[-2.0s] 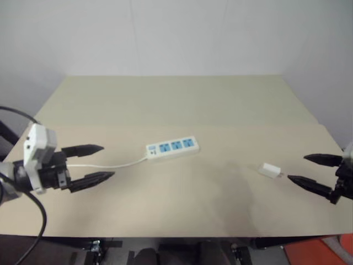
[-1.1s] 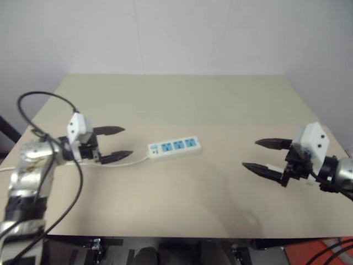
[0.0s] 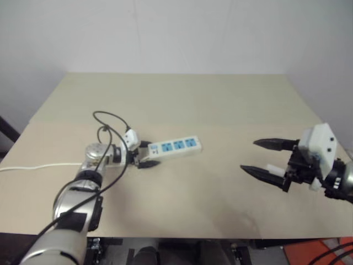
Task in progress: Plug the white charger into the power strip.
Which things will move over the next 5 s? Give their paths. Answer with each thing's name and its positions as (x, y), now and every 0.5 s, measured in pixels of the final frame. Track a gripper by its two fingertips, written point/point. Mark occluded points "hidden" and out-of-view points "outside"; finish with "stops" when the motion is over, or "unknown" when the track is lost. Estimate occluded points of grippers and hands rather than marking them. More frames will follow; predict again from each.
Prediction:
white power strip with blue sockets: (175, 149) (176, 150) (180, 162) (184, 174) (183, 174) (185, 176) (194, 177) (207, 177) (202, 178) (198, 179) (197, 179)
left gripper: (154, 144)/(161, 162) (158, 146)/(164, 162) (165, 154)/(169, 174) (172, 162)/(173, 185) (168, 163)/(168, 184) (166, 164)/(168, 185) (174, 166)/(177, 187) (186, 166)/(190, 188) (181, 166)/(185, 189) (177, 168)/(181, 190) (176, 168)/(181, 190)
right gripper: (253, 142)/(240, 166) (254, 141)/(241, 166) (252, 142)/(240, 165) (251, 142)/(238, 165) (256, 138)/(243, 162) (258, 137)/(245, 160) (267, 136)/(253, 156) (276, 136)/(262, 152) (273, 142)/(262, 158) (270, 153)/(261, 169) (266, 162)/(259, 177)

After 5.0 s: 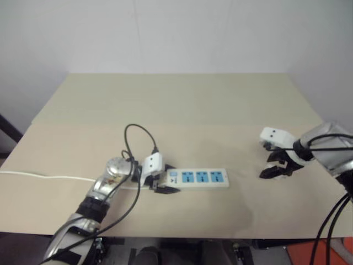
white power strip with blue sockets: (197, 179) (197, 179) (196, 179) (196, 180) (194, 181) (193, 183) (192, 184) (192, 184) (192, 184) (190, 184) (190, 183)
white charger: (275, 171) (275, 171) (266, 161) (204, 149) (179, 165) (178, 169) (178, 173) (181, 174) (184, 174) (181, 174) (180, 173)
left gripper: (176, 168)/(181, 190) (176, 169)/(180, 191) (174, 169)/(179, 191) (176, 169)/(179, 190) (174, 169)/(177, 191) (172, 172)/(176, 193) (172, 174)/(176, 196) (172, 174)/(176, 196) (172, 174)/(176, 196) (169, 174)/(174, 196) (168, 173)/(172, 195)
right gripper: (266, 162)/(259, 177) (268, 163)/(261, 175) (259, 155)/(252, 166) (197, 142)/(194, 148) (173, 158)/(170, 166) (173, 163)/(170, 171) (174, 166)/(171, 175) (176, 167)/(173, 177) (179, 167)/(176, 178) (177, 167)/(174, 177) (179, 166)/(176, 181)

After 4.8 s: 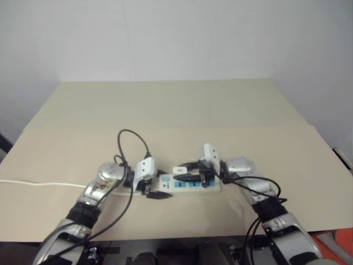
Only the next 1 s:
left gripper: (168, 174)/(173, 195) (168, 173)/(172, 194) (153, 166)/(153, 191)
right gripper: (176, 167)/(173, 177) (183, 164)/(180, 186) (223, 147)/(220, 169)

